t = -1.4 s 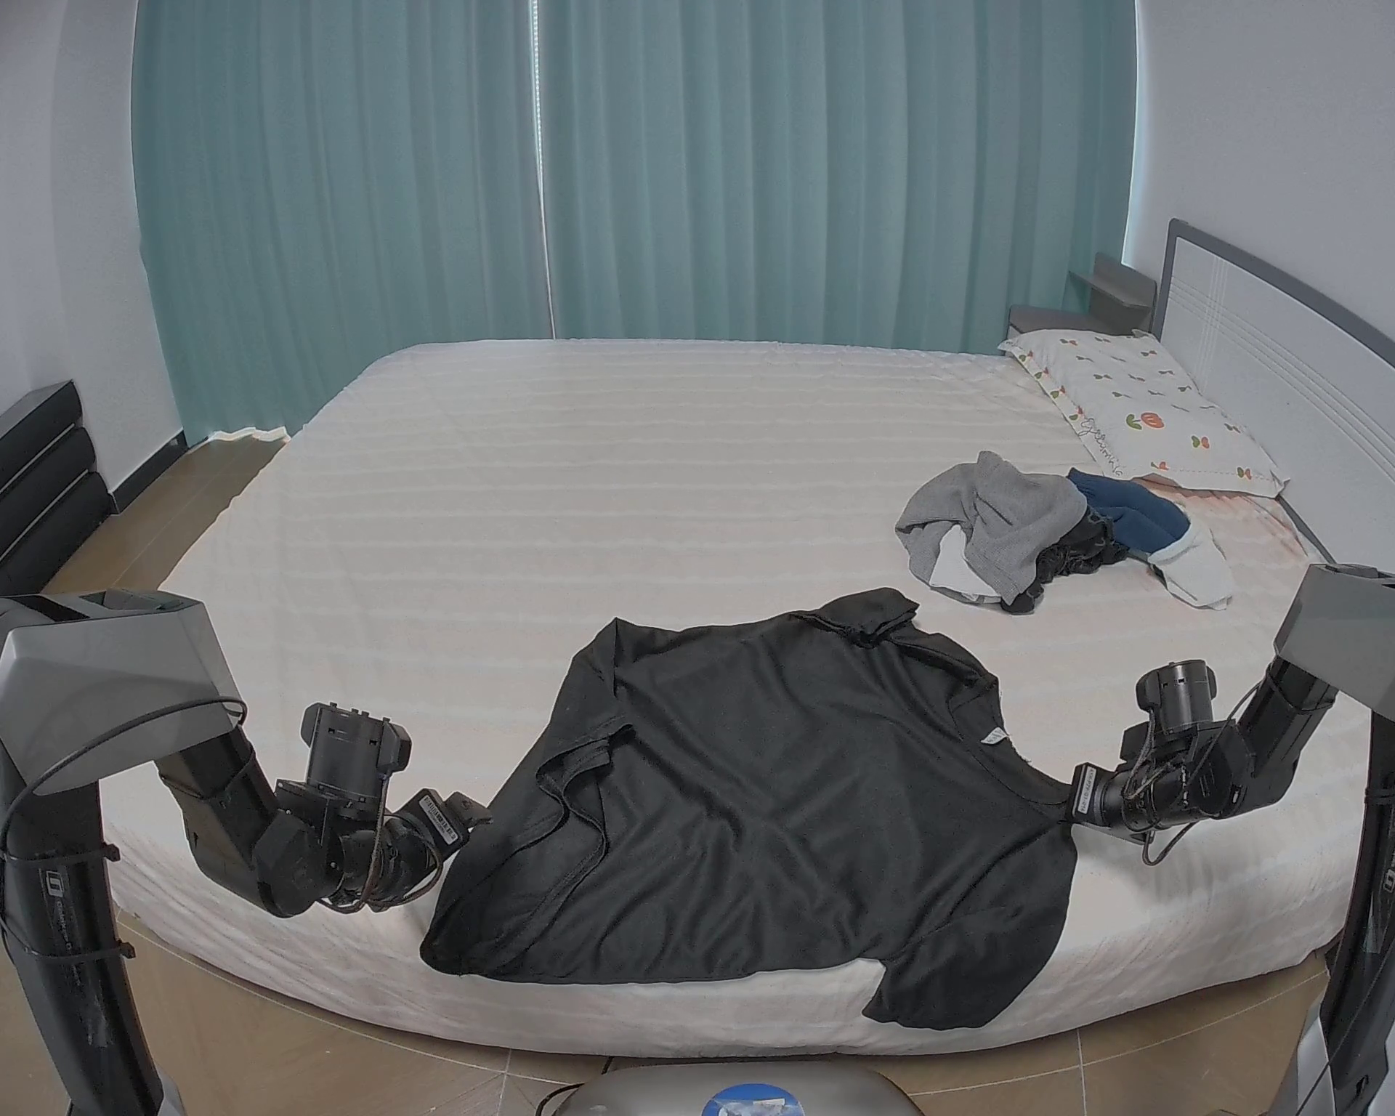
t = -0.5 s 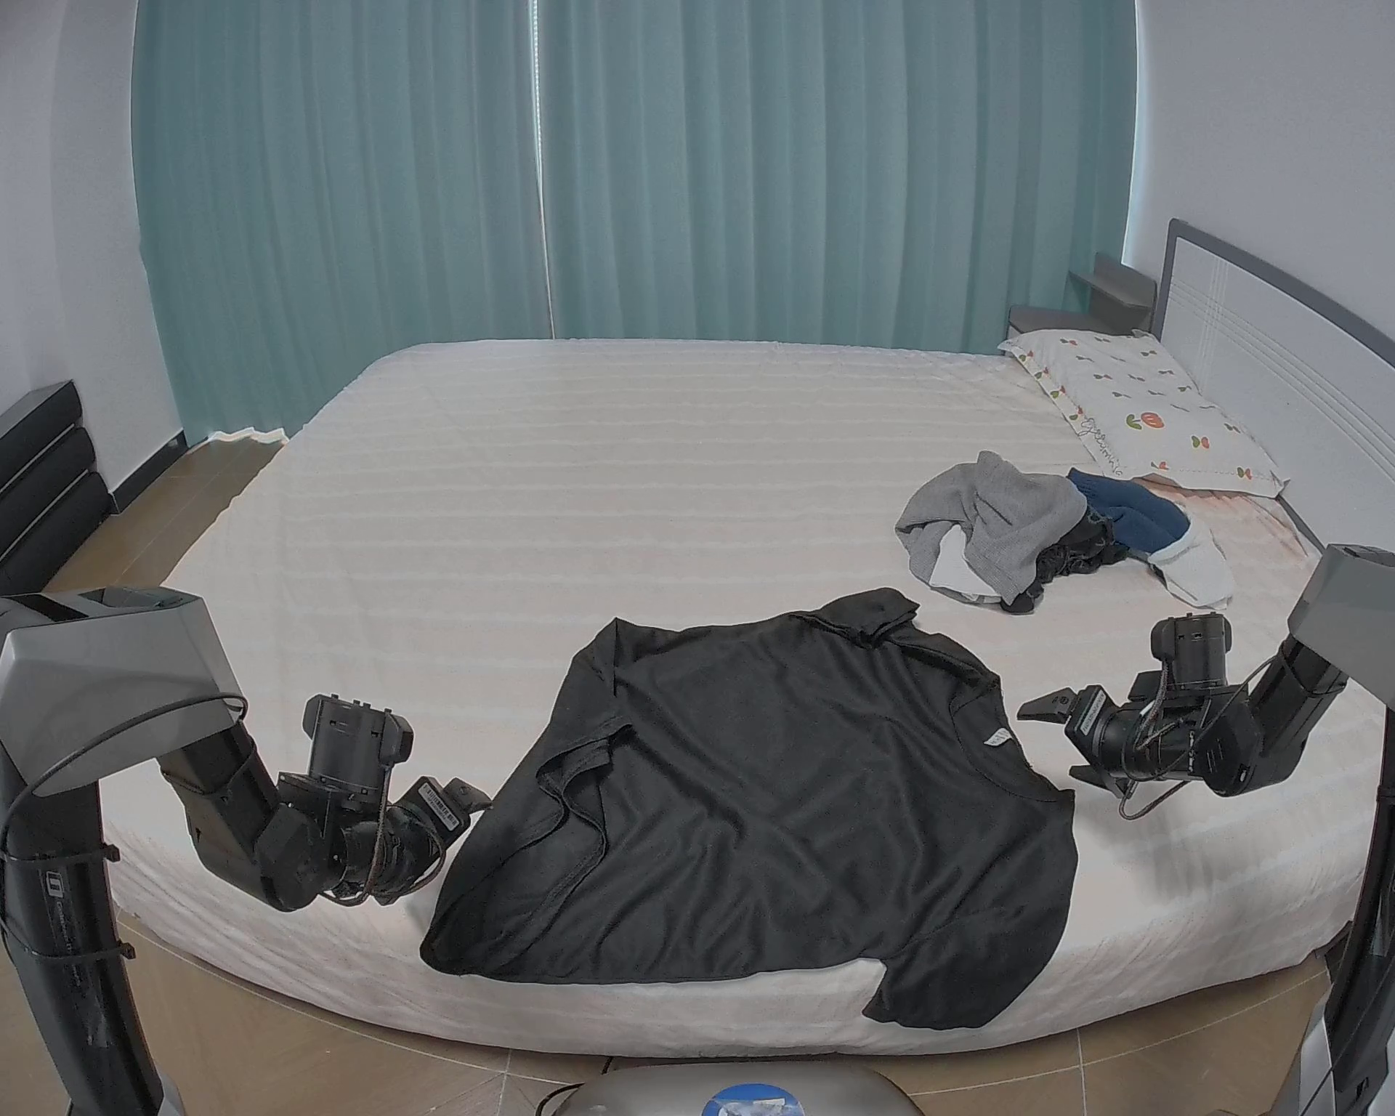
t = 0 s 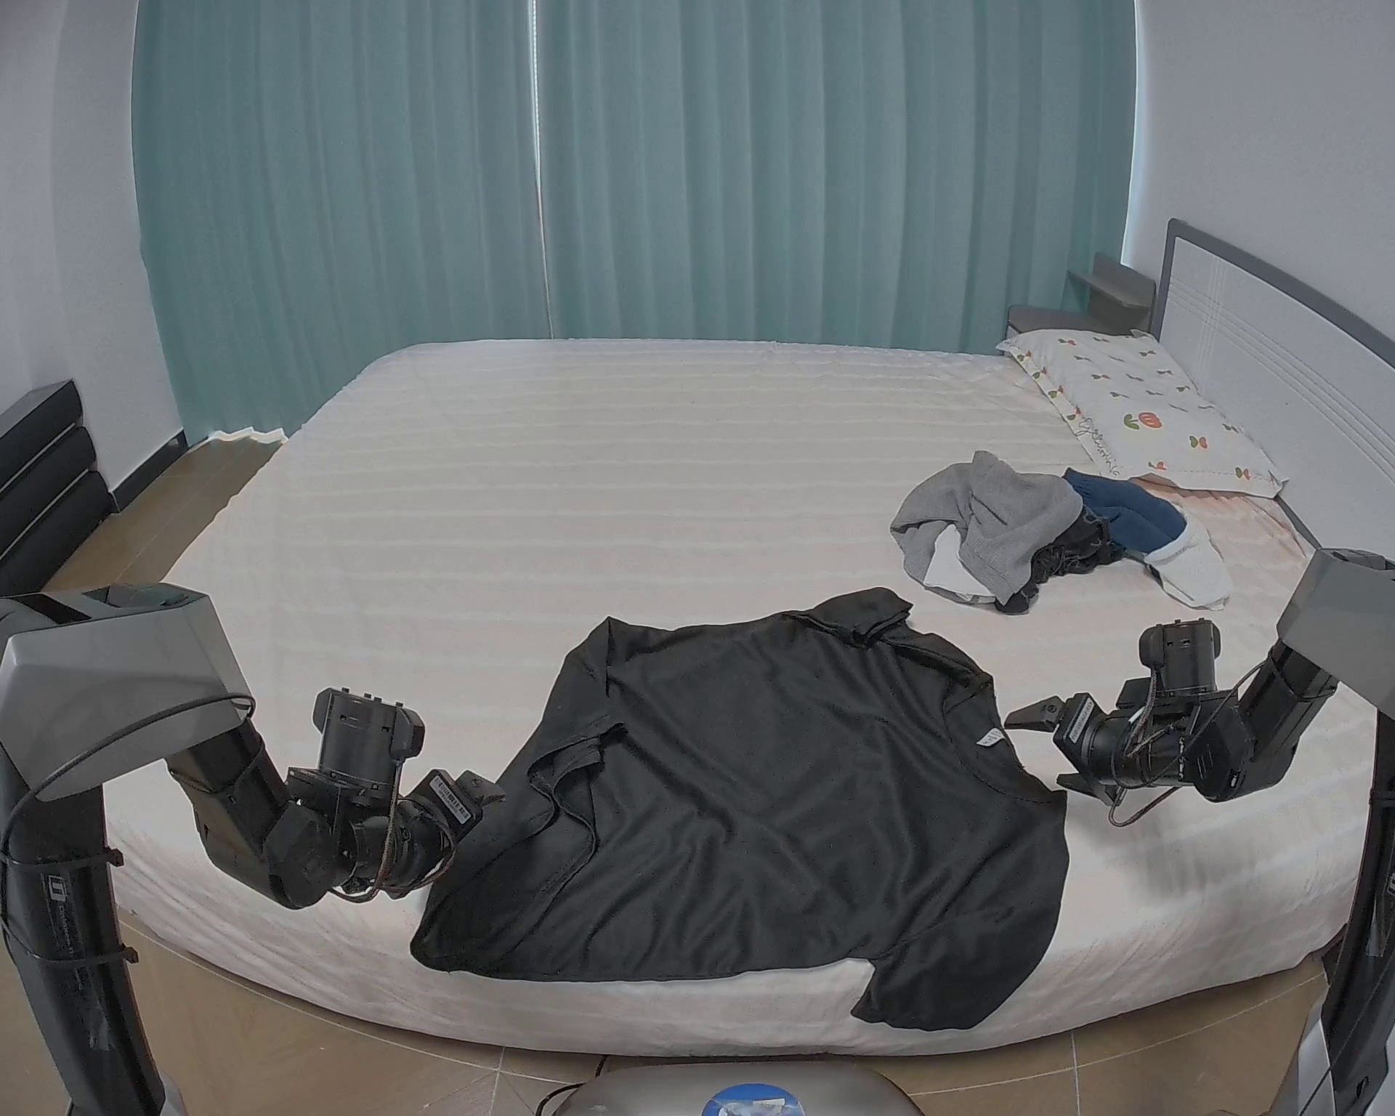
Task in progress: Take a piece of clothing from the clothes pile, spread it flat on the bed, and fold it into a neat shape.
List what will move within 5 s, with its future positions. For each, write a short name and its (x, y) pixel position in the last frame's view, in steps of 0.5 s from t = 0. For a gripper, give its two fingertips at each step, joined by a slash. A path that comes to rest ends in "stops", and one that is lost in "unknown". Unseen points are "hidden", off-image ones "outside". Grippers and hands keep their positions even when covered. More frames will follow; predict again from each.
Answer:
black T-shirt: (763, 811) (756, 826) (748, 842) (745, 848) (745, 848) (741, 846) (729, 842) (718, 837) stops
robot's left gripper: (430, 862)/(496, 797) (441, 855)/(503, 784) (459, 838)/(524, 767) (494, 766)/(572, 702) (536, 745)/(618, 694) (538, 758)/(598, 728) (506, 708)/(510, 706) (419, 617)/(423, 615) (418, 612)/(423, 608) (377, 658)/(439, 608) (389, 742)/(452, 682)
robot's right gripper: (1012, 713)/(1062, 769) (1004, 721)/(1055, 776) (996, 726)/(1044, 786) (986, 735)/(1035, 794) stops

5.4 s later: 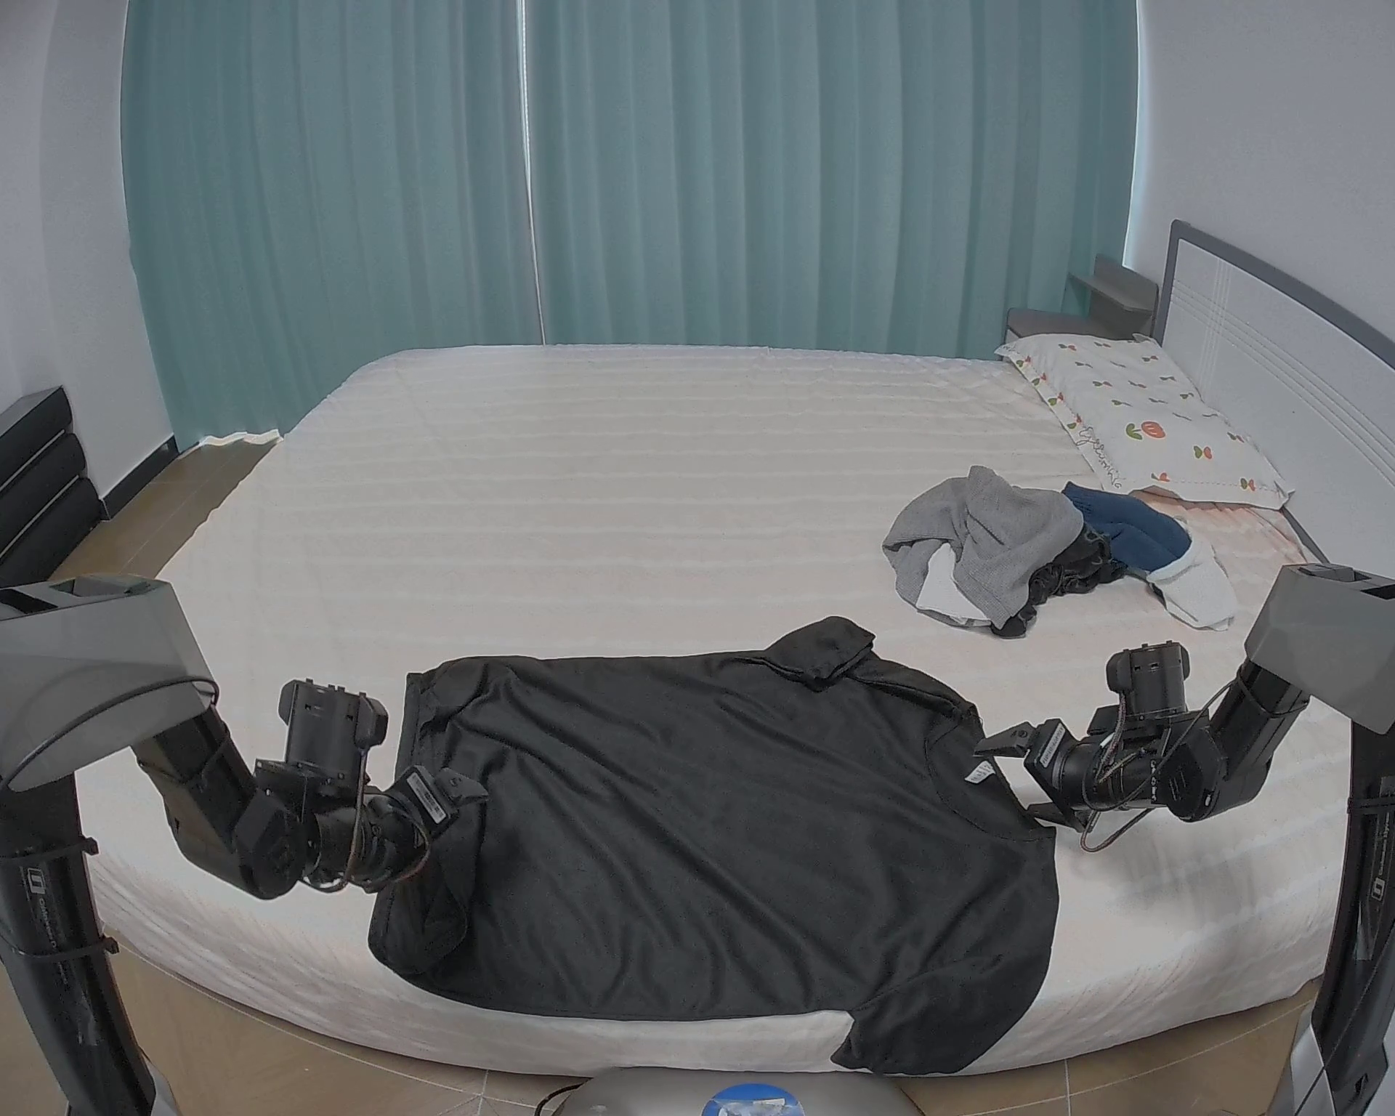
black T-shirt: (713, 841) (713, 841) (713, 841) (713, 841) (713, 841) (713, 841) (713, 841) (716, 841) (722, 844) (731, 848) (739, 852)
robot's left gripper: (414, 858)/(482, 796) (442, 894)/(520, 846) (434, 900)/(513, 855) (451, 887)/(455, 884) (397, 885)/(402, 884) (364, 882)/(369, 880) (320, 879)/(398, 845) (327, 866)/(401, 826) (328, 860)/(396, 814) (365, 862)/(430, 807) (381, 850)/(445, 793)

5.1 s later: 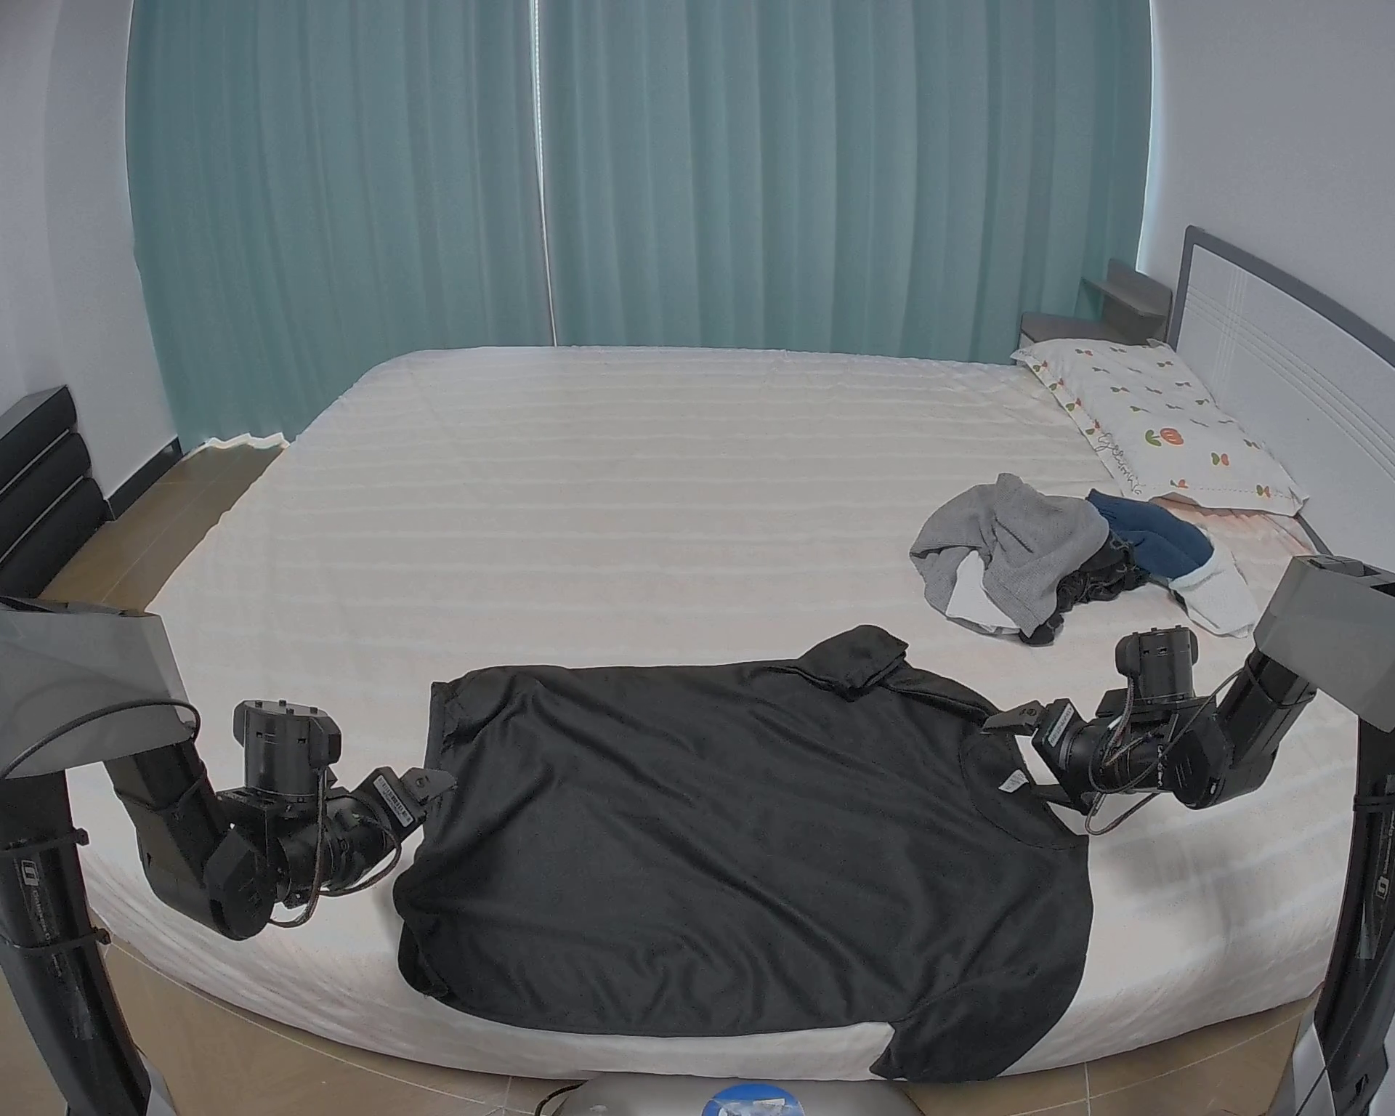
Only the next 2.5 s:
robot's left gripper: (382, 842)/(446, 784) (388, 737)/(448, 674) (422, 724)/(480, 668) (435, 721)/(491, 666) (448, 680)/(451, 677) (427, 668)/(430, 663)

